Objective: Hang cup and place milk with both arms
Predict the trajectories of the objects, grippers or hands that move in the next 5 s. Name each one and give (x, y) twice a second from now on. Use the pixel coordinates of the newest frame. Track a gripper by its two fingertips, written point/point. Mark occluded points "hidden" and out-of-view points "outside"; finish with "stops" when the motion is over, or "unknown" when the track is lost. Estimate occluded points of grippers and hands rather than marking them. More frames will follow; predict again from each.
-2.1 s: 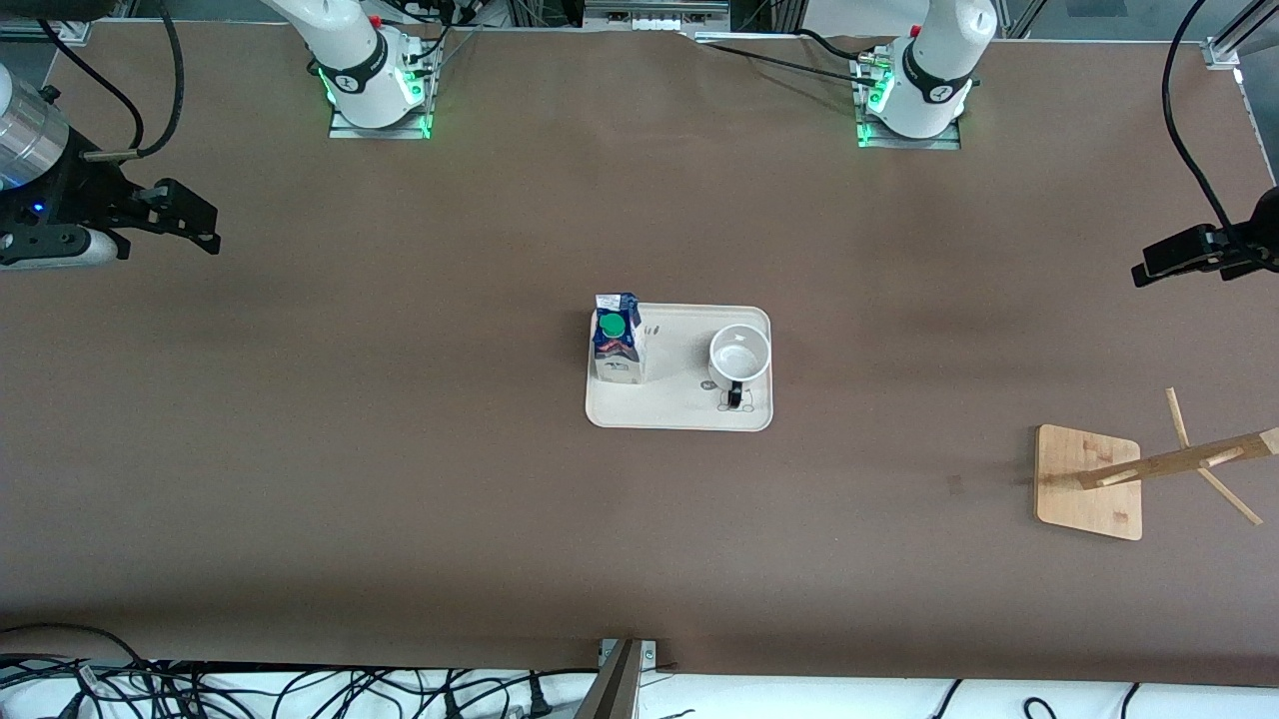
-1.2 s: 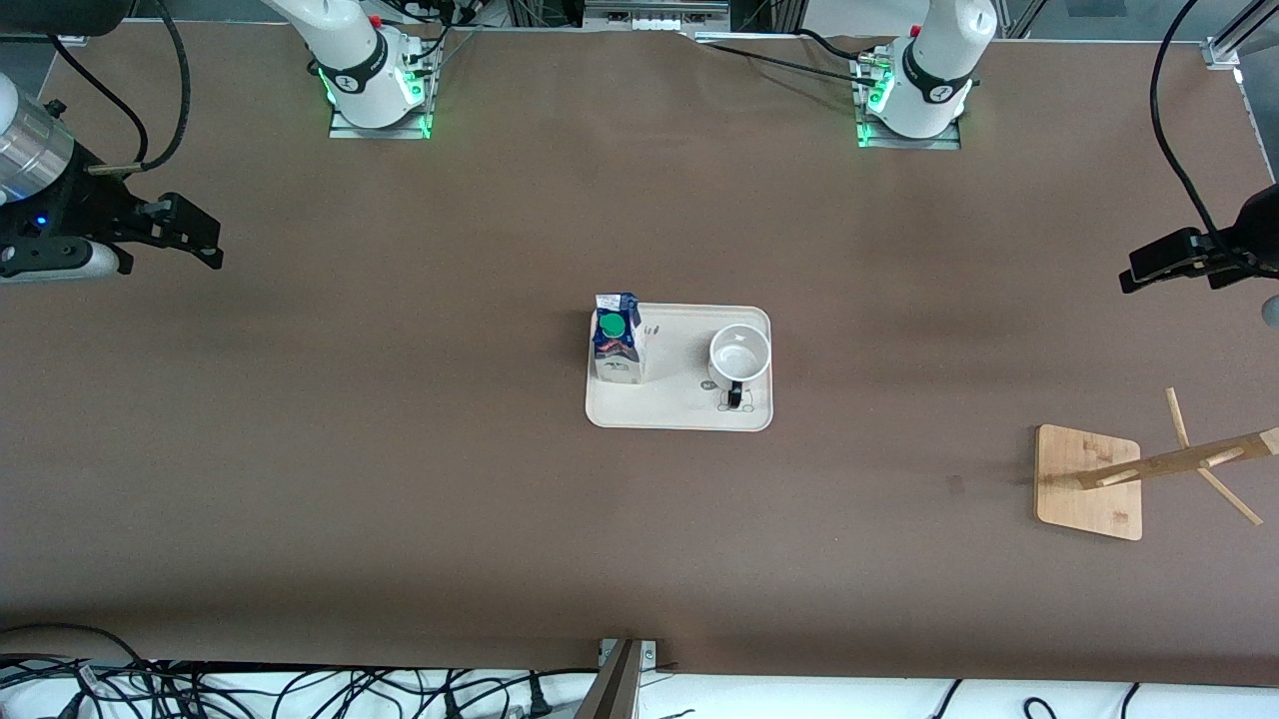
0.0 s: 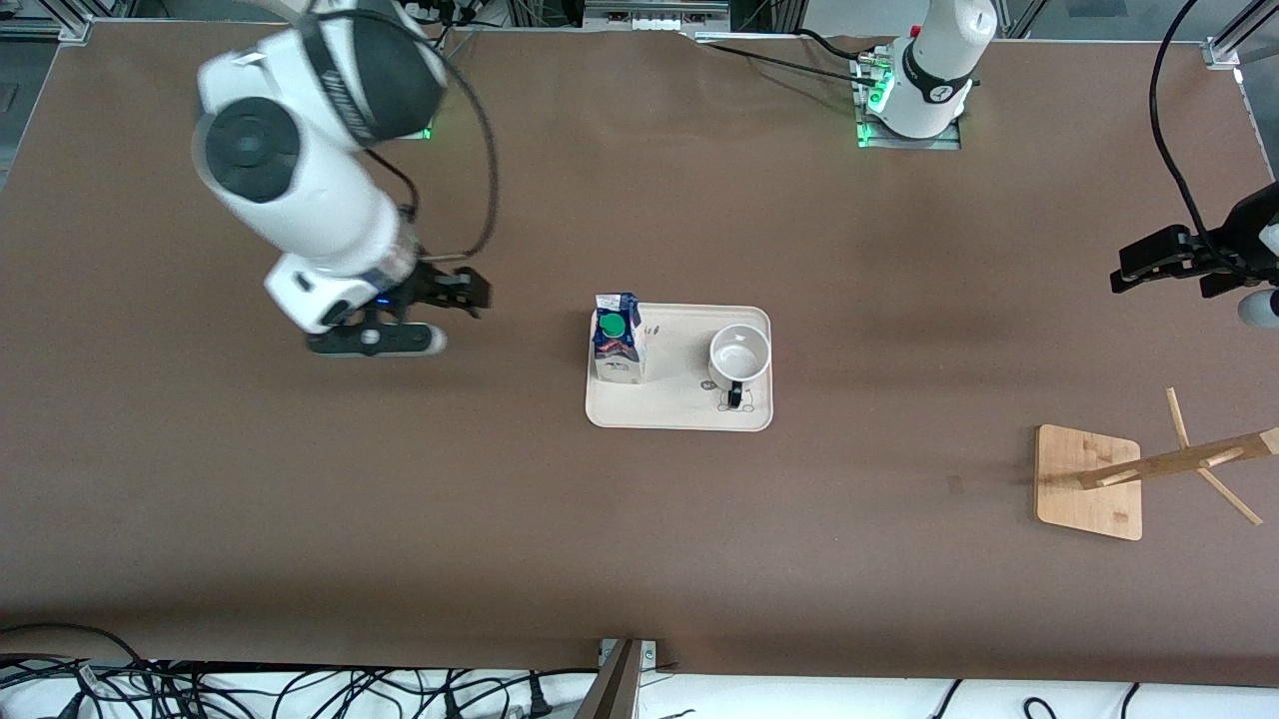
blue and white milk carton: (618, 337) (618, 337) (618, 337) (618, 337) (614, 342) (547, 352) (410, 368) (342, 373) stops
robot's left gripper: (1114, 285)/(1197, 290) (1111, 289)/(1194, 293) (1096, 300)/(1177, 304) (1064, 304)/(1140, 311) (983, 324)/(1053, 336) (927, 365)/(991, 378) (835, 365)/(896, 377) (714, 335)/(772, 346) (692, 339)/(746, 348) (676, 336)/(728, 344) (690, 342)/(720, 346)
robot's right gripper: (400, 312)/(470, 311) (559, 322)/(622, 329) (575, 322)/(635, 331) (579, 324)/(631, 333) (588, 328)/(621, 333) (512, 326)/(548, 330) (349, 353)/(388, 353) (293, 360)/(328, 360) (294, 357)/(337, 358) (262, 370)/(327, 370) (186, 329)/(262, 327)

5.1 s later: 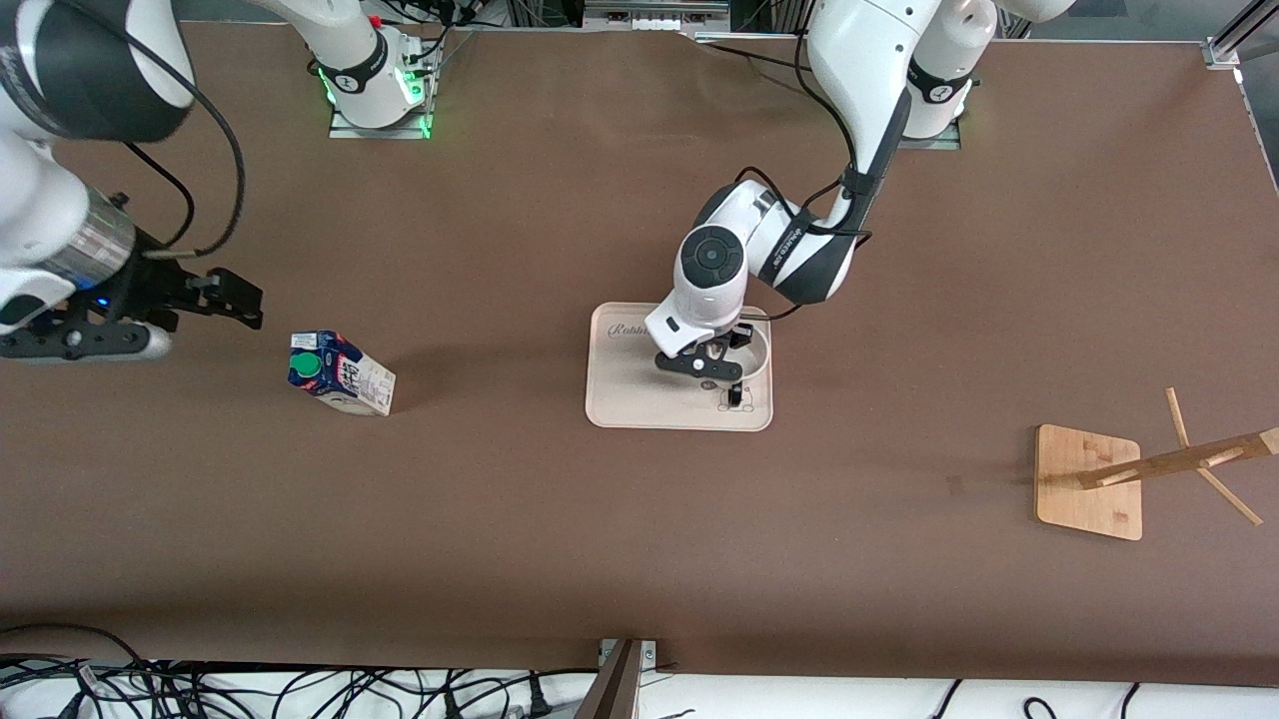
white smiley cup with black handle: (739, 357) (781, 349) (844, 346) (1019, 388) (1098, 423) (1114, 433) (1129, 435) (1156, 436) (1168, 438) (1166, 442) (1171, 457)
robot's left gripper: (692, 342)/(718, 346) (710, 349)/(713, 349) (807, 336)/(810, 335) (994, 375)/(998, 375) (1066, 402)/(1070, 402) (1077, 414)/(1080, 414) (1091, 416)/(1095, 416) (1122, 415)/(1126, 416) (1149, 414)/(1152, 415) (1138, 407)/(1165, 416) (1143, 341)/(1211, 365)
robot's right gripper: (177, 324)/(254, 322) (105, 306)/(190, 307) (113, 282)/(196, 282) (114, 255)/(198, 254) (121, 252)/(204, 250) (119, 249)/(202, 246) (110, 256)/(194, 254) (105, 264)/(189, 262) stops

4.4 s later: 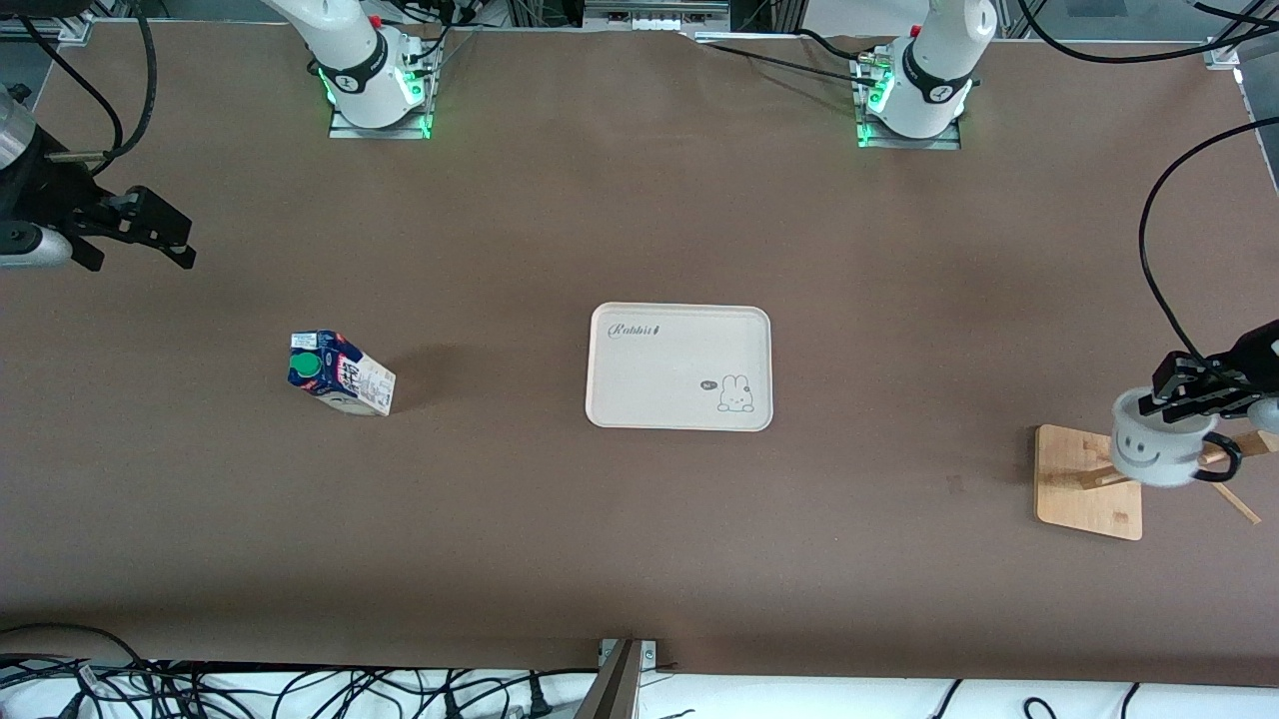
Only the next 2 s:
white smiley cup with black handle: (1165, 439) (1170, 455) (1175, 471) stops
robot's left gripper: (1142, 409)/(1163, 416) (1136, 352)/(1202, 376) (1153, 285)/(1223, 295) (1159, 267)/(1234, 274) (1095, 257)/(1184, 270)

